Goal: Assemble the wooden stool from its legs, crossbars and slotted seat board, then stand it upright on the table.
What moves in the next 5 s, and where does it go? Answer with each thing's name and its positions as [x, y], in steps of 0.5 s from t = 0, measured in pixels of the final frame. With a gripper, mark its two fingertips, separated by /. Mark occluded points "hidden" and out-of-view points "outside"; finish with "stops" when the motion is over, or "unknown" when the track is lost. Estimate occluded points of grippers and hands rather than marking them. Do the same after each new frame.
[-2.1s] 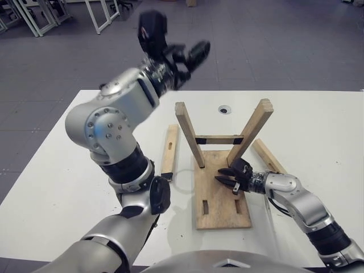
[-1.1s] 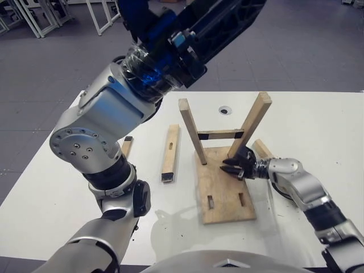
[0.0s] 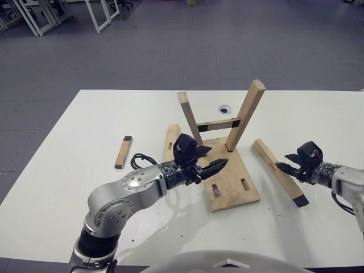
short wooden crossbar with black ends: [123, 152] [123, 152] [123, 152] [123, 152] [123, 152] [123, 152] [123, 152] [125, 152] [145, 130] [181, 103] [200, 109]
left gripper: [212, 148]/[228, 159] [216, 146]/[232, 159] [217, 148]/[233, 161] [217, 149]/[233, 163] [214, 149]/[229, 162] [153, 132]/[171, 136] [115, 153]/[130, 154] [115, 159]/[127, 159] [136, 140]/[148, 142] [169, 116]/[182, 122] [186, 121]/[199, 128]
right gripper: [275, 163]/[284, 156] [278, 173]/[287, 166] [274, 179]/[286, 175] [272, 181]/[285, 178] [280, 180]/[293, 178] [286, 158]/[297, 155] [273, 145]/[284, 143] [264, 142]/[276, 140] [243, 128]/[254, 126] [210, 110]/[221, 108] [199, 97]/[211, 96]

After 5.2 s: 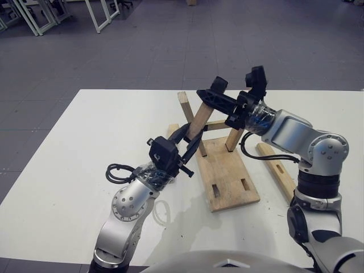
slotted wooden stool leg: [282, 176] [282, 176] [282, 176] [281, 176] [279, 175] [276, 171] [273, 166] [272, 165] stops
short wooden crossbar with black ends: [205, 110] [255, 119] [299, 148] [289, 151] [287, 154] [284, 151] [281, 147] [281, 146] stops
left gripper: [190, 123]/[204, 130] [186, 130]/[205, 143] [178, 136]/[200, 150] [177, 136]/[200, 150] [177, 136]/[200, 150] [177, 136]/[200, 150] [177, 135]/[200, 149] [178, 135]/[200, 149] [178, 135]/[201, 148] [180, 135]/[202, 149] [181, 135]/[204, 148]
right gripper: [197, 91]/[209, 90] [248, 104]/[259, 102] [290, 138]/[299, 135] [281, 140]/[291, 137] [279, 143]/[289, 139] [278, 139]/[288, 135] [277, 134]/[286, 131] [278, 133]/[287, 131] [274, 134]/[293, 134] [293, 97]/[310, 97] [308, 72]/[326, 74]

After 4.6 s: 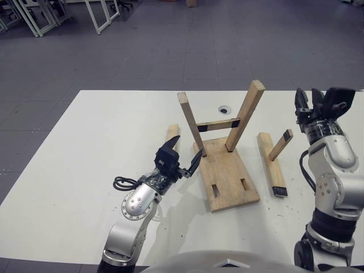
slotted wooden stool leg: [272, 164] [272, 162] [271, 160] [271, 160] [269, 160] [271, 120] [227, 129] [200, 143] [194, 141] [191, 162] [193, 167]
short wooden crossbar with black ends: [281, 145] [279, 143] [278, 142] [277, 142] [276, 141] [307, 99] [270, 102] [232, 112] [223, 114] [226, 155] [228, 164]
left gripper: [180, 135]/[202, 149] [181, 135]/[204, 148] [183, 134]/[205, 146] [180, 138]/[202, 149] [176, 143]/[198, 153] [196, 151]/[206, 158] [210, 149]/[217, 154] [208, 141]/[216, 143] [201, 136]/[208, 139] [202, 159]/[209, 171] [205, 164]/[210, 178]
right gripper: [299, 88]/[314, 88] [310, 68]/[328, 71] [322, 49]/[343, 53] [268, 171]/[291, 171] [267, 172]/[283, 171] [281, 153]/[296, 153] [252, 168]/[260, 159] [243, 174]/[243, 162] [258, 170]/[255, 158] [257, 193]/[267, 180] [255, 194]/[264, 180]

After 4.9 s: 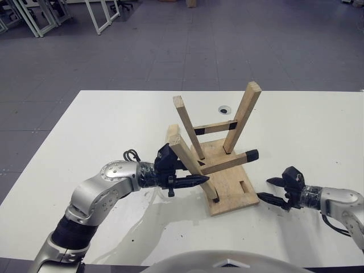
wooden stool seat with two legs and crossbar: [223, 155] [224, 152] [225, 149] [224, 147] [222, 148] [221, 148] [221, 148] [219, 148] [212, 148] stops
slotted wooden stool leg: [193, 167] [193, 167] [193, 168] [194, 168] [194, 169] [195, 169] [195, 169] [189, 167] [166, 158] stops
slotted wooden stool leg: [170, 152] [170, 152] [170, 152] [170, 152] [170, 152] [170, 152] [170, 152] [166, 151] [155, 124] [182, 46] [232, 58]
short wooden crossbar with black ends: [228, 163] [229, 168] [229, 173] [230, 175] [231, 175] [231, 175] [231, 175] [225, 174] [200, 172] stops
left gripper: [205, 164]/[210, 178] [206, 165]/[208, 180] [207, 165]/[206, 182] [204, 169]/[202, 188] [198, 175]/[196, 197] [183, 143]/[187, 172] [168, 159]/[181, 169] [159, 164]/[173, 165] [143, 143]/[155, 144] [153, 86]/[165, 89] [185, 97]/[194, 104]
right gripper: [257, 194]/[266, 180] [248, 195]/[256, 177] [238, 196]/[245, 174] [231, 197]/[237, 174] [225, 199]/[230, 177] [227, 193]/[241, 176] [240, 181]/[253, 164] [248, 175]/[263, 159] [234, 160]/[248, 148] [237, 92]/[245, 92] [219, 67]/[219, 73]

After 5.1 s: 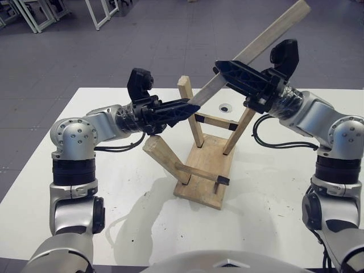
wooden stool seat with two legs and crossbar: [212, 148] [212, 148] [212, 148] [211, 148] [211, 149] [210, 148] [209, 145] [214, 140] [220, 134] [220, 131] [221, 129]
slotted wooden stool leg: [166, 159] [166, 159] [166, 159] [166, 159] [166, 158] [166, 159] [168, 156] [176, 147] [181, 135] [183, 131] [183, 129]
slotted wooden stool leg: [242, 61] [245, 58] [286, 133] [264, 182] [259, 184] [256, 186] [251, 178] [243, 164] [242, 156] [241, 152] [238, 150]
short wooden crossbar with black ends: [202, 173] [202, 173] [202, 173] [202, 173] [200, 173] [201, 171] [203, 168] [208, 159] [211, 149] [211, 145] [210, 143]
left gripper: [191, 100]/[200, 107] [188, 87]/[197, 90] [149, 68]/[154, 67] [150, 74]/[158, 72] [152, 80]/[161, 78] [152, 78]/[162, 77] [152, 78]/[163, 76] [153, 73]/[171, 69] [190, 61]/[219, 66] [214, 102]/[232, 106] [205, 90]/[220, 94]
right gripper: [215, 62]/[213, 69] [220, 56]/[218, 63] [254, 143]/[260, 133] [238, 192]/[241, 175] [231, 192]/[234, 175] [228, 191]/[232, 174] [225, 186]/[229, 169] [221, 175]/[226, 159] [221, 165]/[228, 152] [221, 161]/[227, 148] [219, 158]/[225, 146]

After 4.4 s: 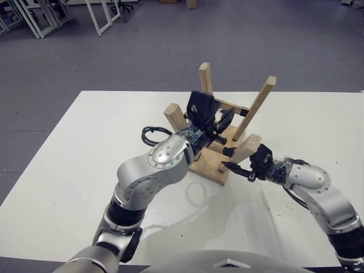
wooden stool seat with two legs and crossbar: [220, 131] [221, 129] [222, 128] [222, 126] [224, 125] [222, 128] [222, 128] [221, 129] [214, 129] [210, 128] [210, 126]
slotted wooden stool leg: [183, 131] [183, 129] [183, 127] [183, 125] [184, 123] [187, 130] [187, 131] [189, 135] [185, 137] [182, 137] [182, 136]
slotted wooden stool leg: [241, 153] [238, 151] [235, 148] [232, 146] [236, 146] [246, 148] [245, 148] [249, 149] [246, 145] [243, 142] [242, 142]
left gripper: [216, 105]/[234, 109] [206, 93]/[223, 96] [197, 80]/[211, 84] [187, 68]/[200, 72] [175, 19]/[189, 18] [127, 108]/[140, 109] [138, 113]/[155, 117] [167, 128]/[182, 134] [173, 155]/[186, 164] [175, 167]/[187, 177] [177, 169]/[190, 177]
right gripper: [221, 162]/[227, 148] [219, 159]/[226, 146] [217, 156]/[224, 144] [215, 154]/[222, 142] [217, 154]/[225, 142] [225, 159]/[231, 146] [225, 159]/[230, 146] [229, 161]/[233, 147] [227, 159]/[229, 145] [238, 167]/[237, 147] [263, 109]/[279, 95]

